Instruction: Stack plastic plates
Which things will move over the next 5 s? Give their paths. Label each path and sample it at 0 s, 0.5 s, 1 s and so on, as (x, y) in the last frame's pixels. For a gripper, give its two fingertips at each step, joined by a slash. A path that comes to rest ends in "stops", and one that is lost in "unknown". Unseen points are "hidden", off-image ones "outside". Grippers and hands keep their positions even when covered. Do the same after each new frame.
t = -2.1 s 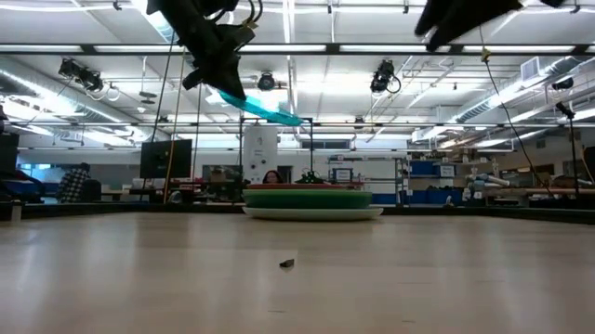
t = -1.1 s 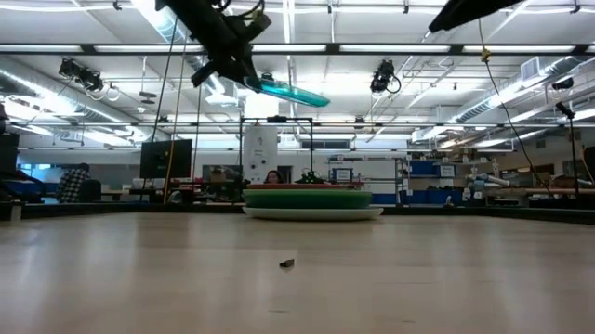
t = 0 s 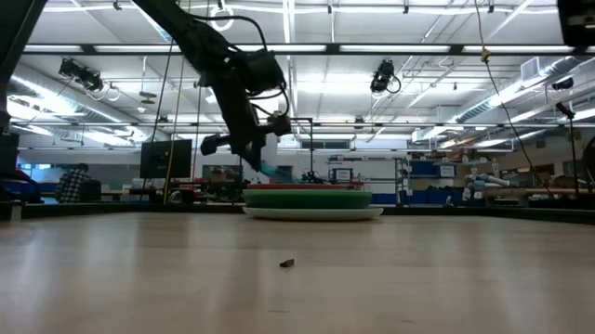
translucent orange plate: hidden hidden hidden hidden hidden hidden hidden (351, 142) (308, 147) (297, 171) (299, 181)
robot's left gripper: (261, 168)/(261, 168) (259, 177)/(268, 174) (265, 148)/(283, 140) (273, 105)/(293, 92) (244, 110)/(266, 99) (243, 100)/(263, 89) (241, 98)/(248, 92) (157, 86)/(156, 81) (116, 144)/(115, 141) (97, 125)/(87, 107) (88, 94)/(72, 70)
robot's right gripper: outside outside outside outside outside outside outside (465, 133)/(465, 133) (321, 139)/(321, 139) (311, 170)/(311, 169) (310, 179)/(307, 174)

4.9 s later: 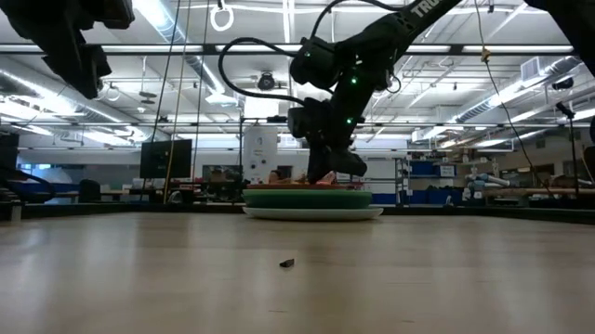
robot's left gripper: (94, 96)/(79, 73) (35, 74)/(10, 35) outside outside outside outside outside outside outside outside outside
robot's right gripper: (313, 179)/(311, 175) (302, 156)/(298, 143) (294, 136)/(290, 121) (284, 83)/(279, 66) outside outside outside outside/(312, 3) (316, 0)/(305, 15) (343, 18)/(324, 33) (337, 32)/(319, 42)

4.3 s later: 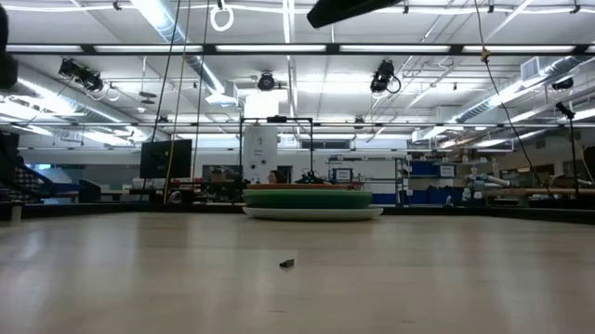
robot's left gripper: outside outside outside outside outside outside (135, 129)/(135, 129) (252, 131)/(252, 131) (258, 169)/(258, 169) (268, 167)/(269, 166) (266, 161)/(267, 161)
robot's right gripper: (326, 7)/(312, 22) (347, 23)/(326, 37) (325, 47)/(309, 53) (334, 42)/(314, 52) (341, 42)/(319, 51) (381, 43)/(358, 33) (362, 36)/(344, 30) (378, 52)/(366, 52) outside outside outside

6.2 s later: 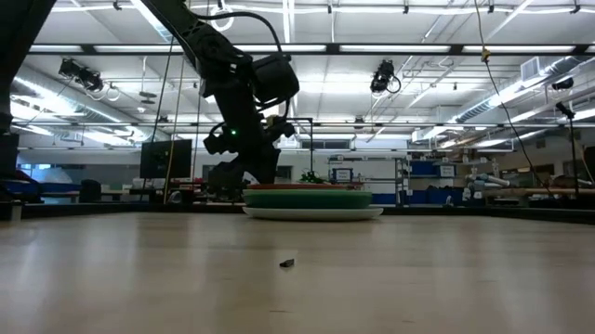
robot's left gripper: (271, 189)/(271, 188) (286, 180)/(291, 173) (271, 187)/(284, 175) (270, 131)/(280, 117) (235, 116)/(247, 105) (230, 115)/(243, 108) (235, 101)/(242, 96) (178, 30)/(175, 25) (140, 43)/(140, 43) (120, 40)/(120, 39) (112, 20)/(112, 19)
robot's right gripper: outside outside outside outside (374, 36)/(352, 46) (329, 35)/(325, 43) (378, 61)/(374, 65) (451, 43)/(449, 52) (466, 64)/(466, 64) (464, 92)/(462, 95) (514, 45)/(507, 48)

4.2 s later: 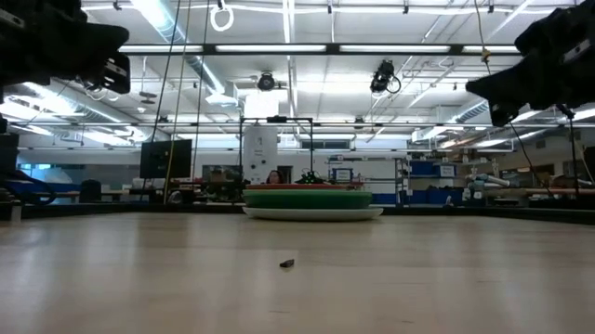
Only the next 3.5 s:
robot's left gripper: (127, 36)/(127, 36) (114, 20)/(114, 20) (118, 34)/(117, 33) (118, 40)/(117, 39) stops
robot's right gripper: (467, 84)/(466, 84) (488, 42)/(483, 47) (466, 83)/(463, 86) stops

